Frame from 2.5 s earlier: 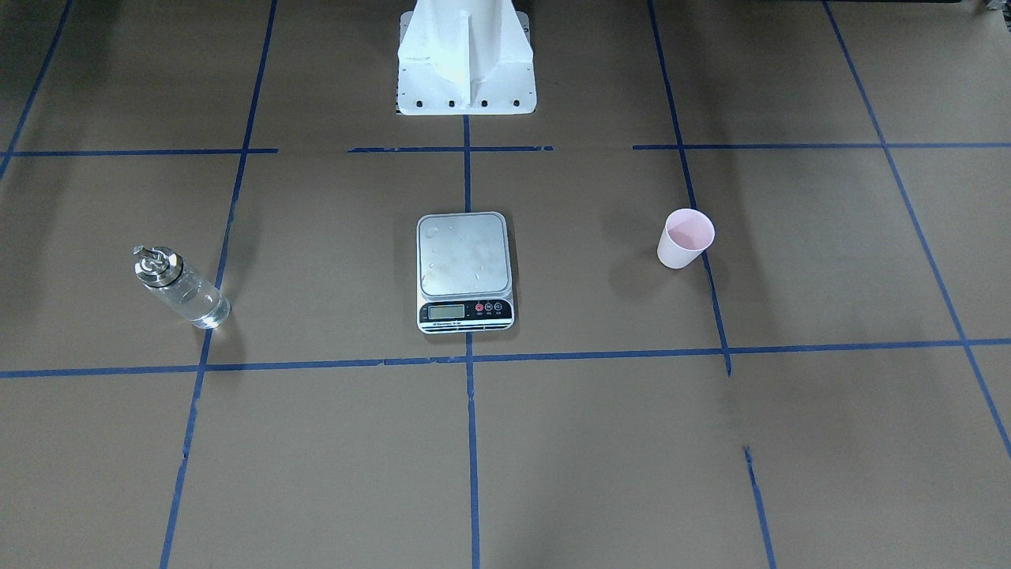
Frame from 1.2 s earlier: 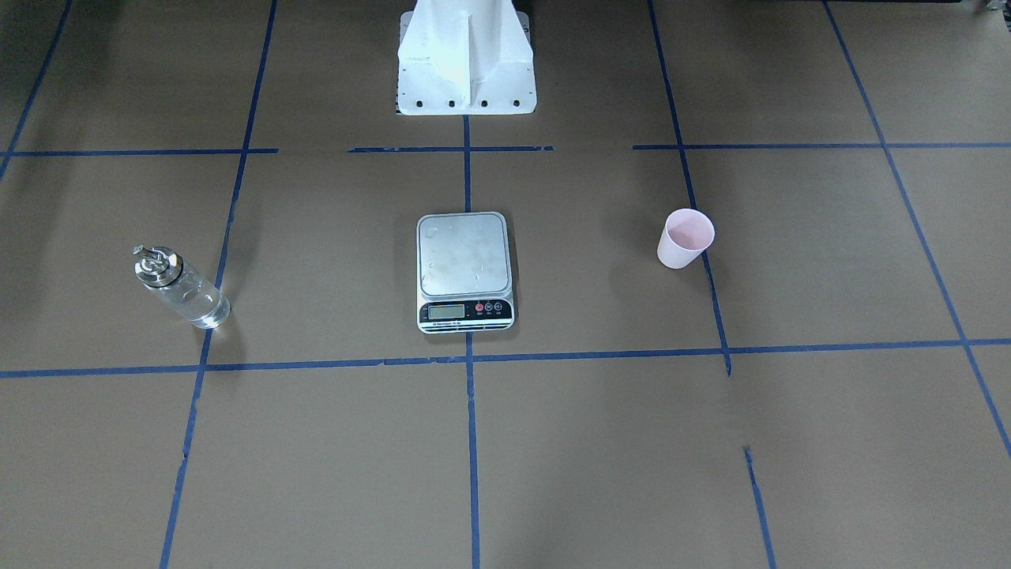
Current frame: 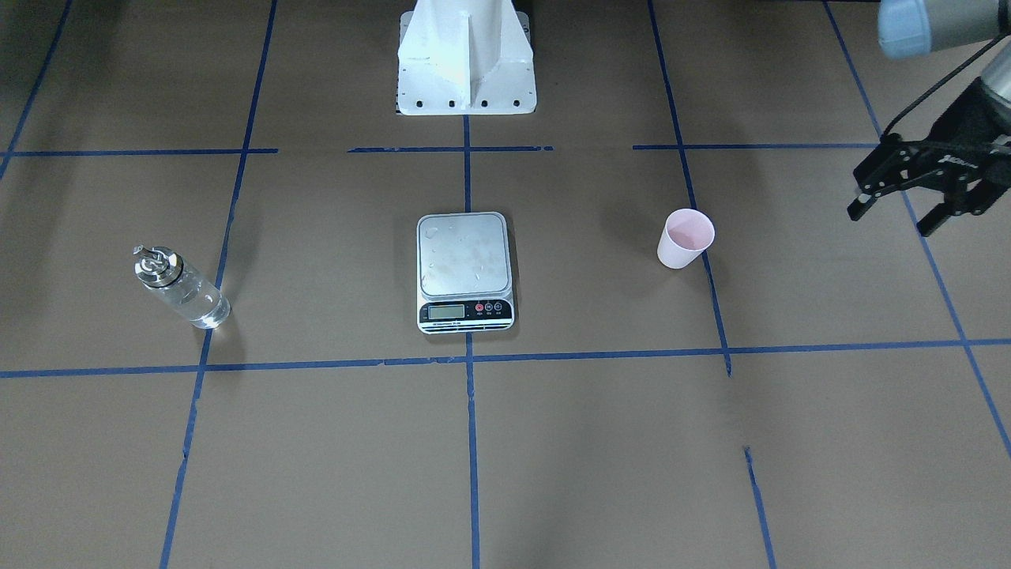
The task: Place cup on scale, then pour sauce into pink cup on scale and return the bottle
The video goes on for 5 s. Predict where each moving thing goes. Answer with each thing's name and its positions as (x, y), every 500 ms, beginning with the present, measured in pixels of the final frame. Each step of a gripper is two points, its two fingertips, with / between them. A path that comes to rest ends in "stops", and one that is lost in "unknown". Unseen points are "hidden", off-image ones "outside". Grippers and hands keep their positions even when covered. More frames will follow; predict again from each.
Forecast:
pink cup: (686, 239) (686, 239) (686, 239) (686, 239) (686, 239) (681, 233) (668, 218) (656, 203) (583, 210) (502, 221) (485, 236)
robot's left gripper: (866, 232)/(806, 226) (768, 232)/(717, 238) (754, 237)/(703, 244) (741, 233)/(691, 240) (738, 235)/(689, 242) (719, 239)/(692, 243) (685, 222)/(684, 222) (665, 194)/(663, 195) (598, 200)/(596, 201) (522, 214)/(520, 215) (473, 238)/(472, 239)
robot's right gripper: outside outside outside outside outside outside outside outside outside (22, 126)/outside (69, 110)/(7, 119)

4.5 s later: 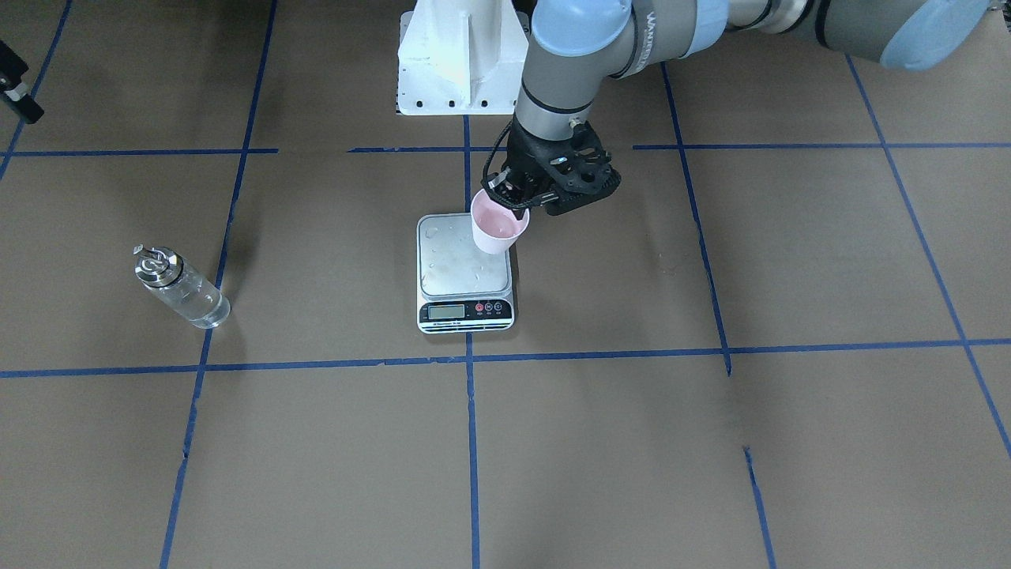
pink cup: (498, 221) (485, 237) (472, 253) (467, 256) (470, 246) (472, 237) stops
robot's left gripper: (519, 215)/(517, 215) (473, 239)/(471, 240) (482, 250)/(481, 251) (481, 242)/(479, 243) (486, 233)/(484, 234) (489, 228)/(487, 229) (505, 213)/(467, 227) (534, 187)/(476, 201) (580, 185)/(520, 194) (619, 186)/(555, 190) (654, 185)/(589, 186)
robot's right gripper: (25, 125)/outside (70, 110)/(8, 119) (80, 109)/(14, 116) (97, 113)/(30, 117) (119, 125)/(51, 128) (133, 130)/(62, 134) (141, 134)/(69, 137) (157, 140)/(83, 142) (191, 177)/(124, 183) (205, 205)/(144, 215) (213, 239)/(153, 249)

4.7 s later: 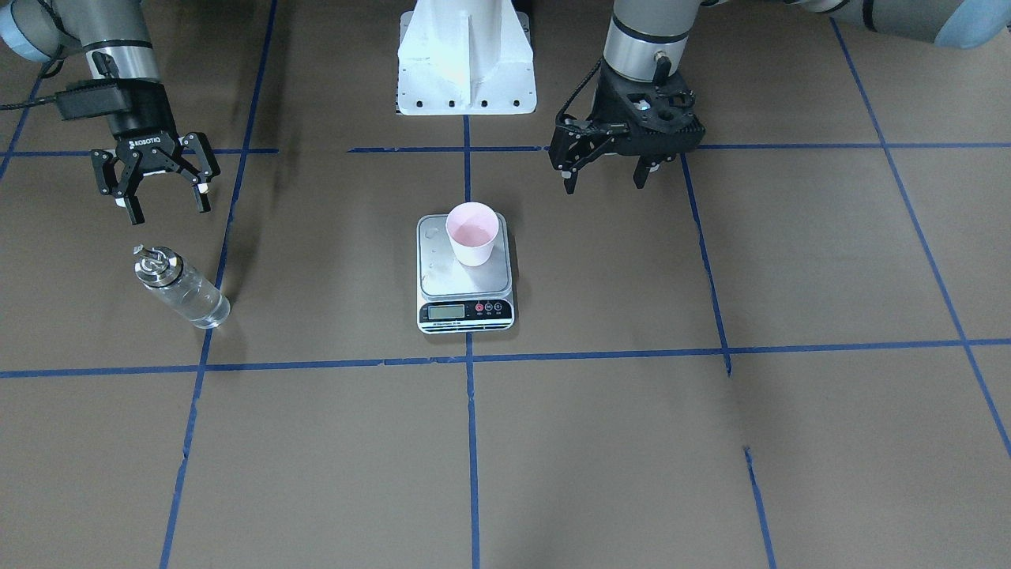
clear glass bottle with metal spout: (183, 288) (183, 288) (183, 288) (183, 288) (183, 288) (183, 288) (183, 288) (184, 287) (186, 285) (188, 283) (215, 271)
robot's left gripper: (631, 187)/(566, 191) (673, 185)/(607, 184) (727, 191)/(658, 188) (744, 194)/(675, 192) (776, 198)/(705, 194) (811, 203)/(737, 198) (816, 203)/(741, 198) (816, 203)/(741, 198) (815, 203)/(740, 198) (827, 199)/(751, 193) (918, 201)/(835, 191)
robot's right gripper: (205, 217)/(145, 229) (218, 247)/(157, 257) (224, 262)/(164, 270) (223, 273)/(161, 281) (215, 288)/(153, 294) (224, 300)/(161, 306) (221, 306)/(157, 312) (228, 312)/(164, 318) (227, 324)/(183, 329) (223, 316)/(175, 324) (224, 297)/(168, 304)

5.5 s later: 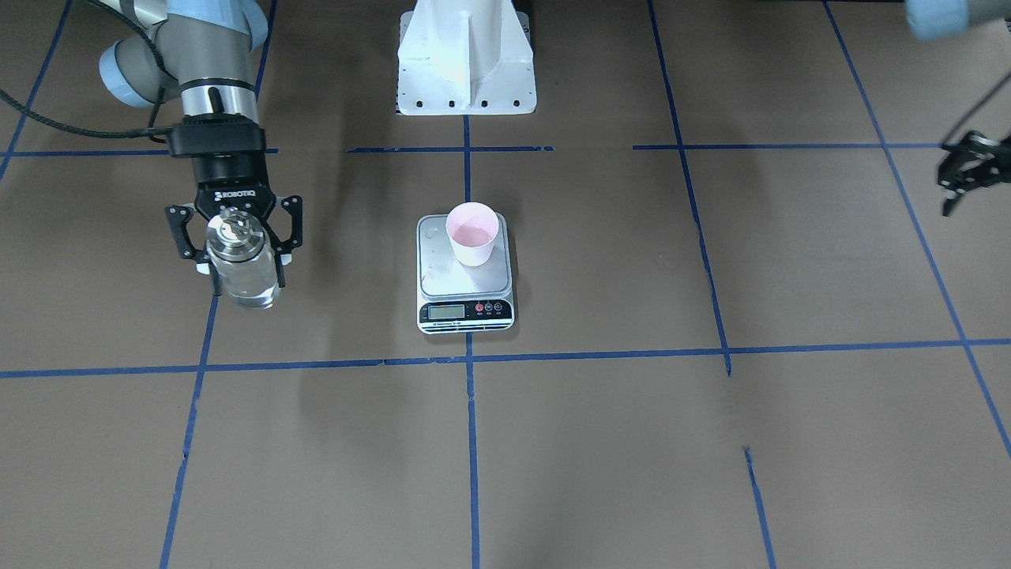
clear glass bottle with metal spout: (243, 259) (269, 252) (293, 241) (315, 225) (328, 215) (331, 212) (333, 209) stops
robot's left gripper: outside/(949, 214) outside outside outside outside outside outside outside outside stops
robot's right gripper: (275, 295)/(217, 303) (309, 284)/(250, 295) (310, 277)/(254, 286) (335, 260)/(281, 266) (357, 234)/(309, 232) (348, 237)/(311, 224) (331, 244)/(307, 227) (340, 244)/(321, 225) (336, 243)/(322, 221) stops

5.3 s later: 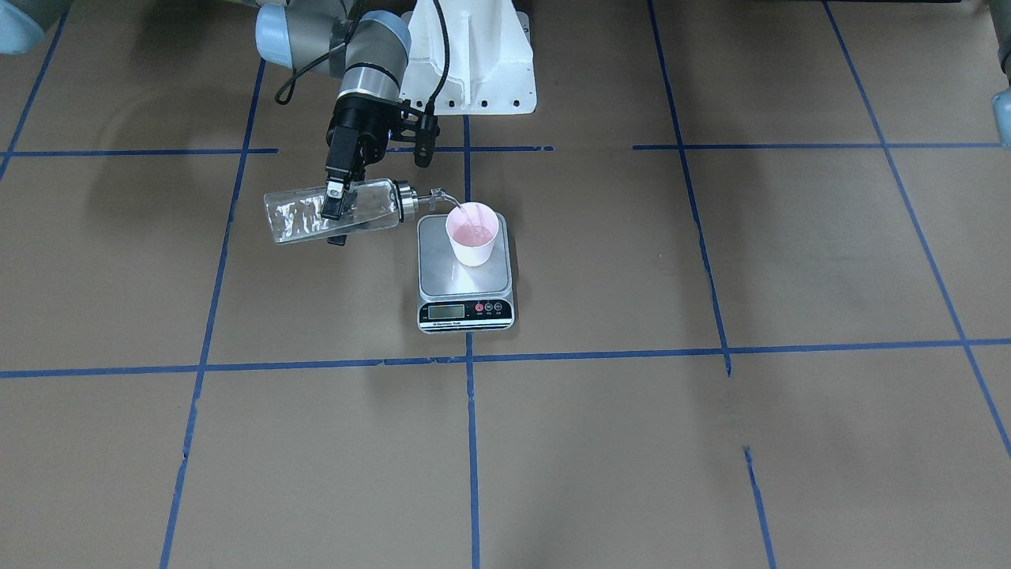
clear glass bottle with metal spout: (341, 210) (344, 210) (349, 211) (354, 211) (359, 209) (365, 206) (355, 197) (323, 199) (239, 239) (193, 257) (146, 274)
robot's right gripper: (332, 248)/(323, 224) (335, 247)/(326, 223) (339, 248)/(330, 226) (348, 248)/(337, 227) (353, 249)/(337, 230) (364, 244)/(339, 229) (382, 220)/(338, 212) (335, 243)/(275, 246) (221, 296)/(154, 301) (172, 308)/(114, 307) (159, 320)/(112, 318)

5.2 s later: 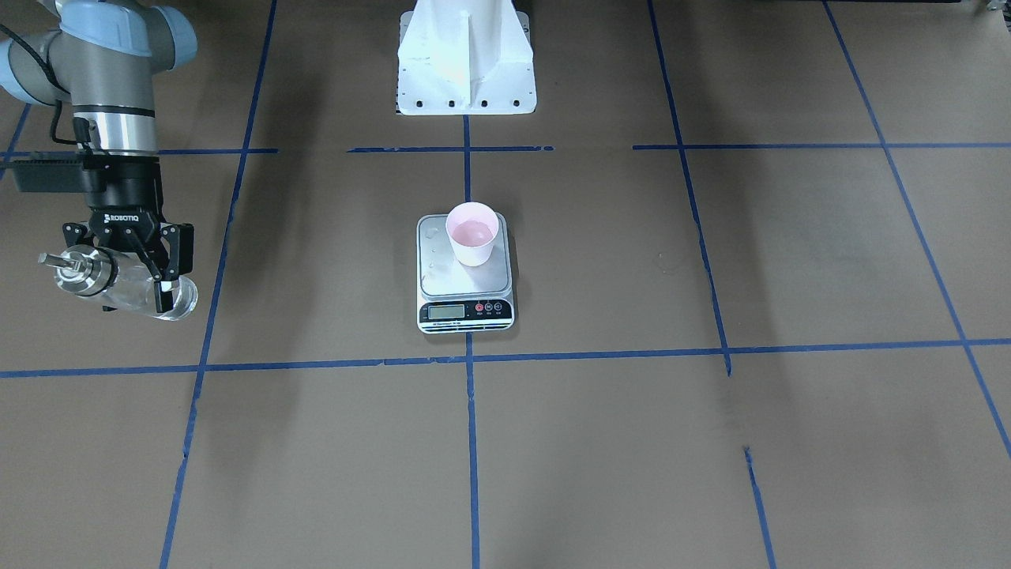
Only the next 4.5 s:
clear glass bottle with metal spout: (126, 281) (159, 270) (175, 266) (183, 267) (190, 269) (194, 269) stops
robot's right gripper: (171, 315)/(125, 315) (201, 301)/(155, 299) (201, 306)/(155, 304) (213, 305)/(168, 302) (221, 302)/(176, 300) (224, 302)/(179, 300) stops

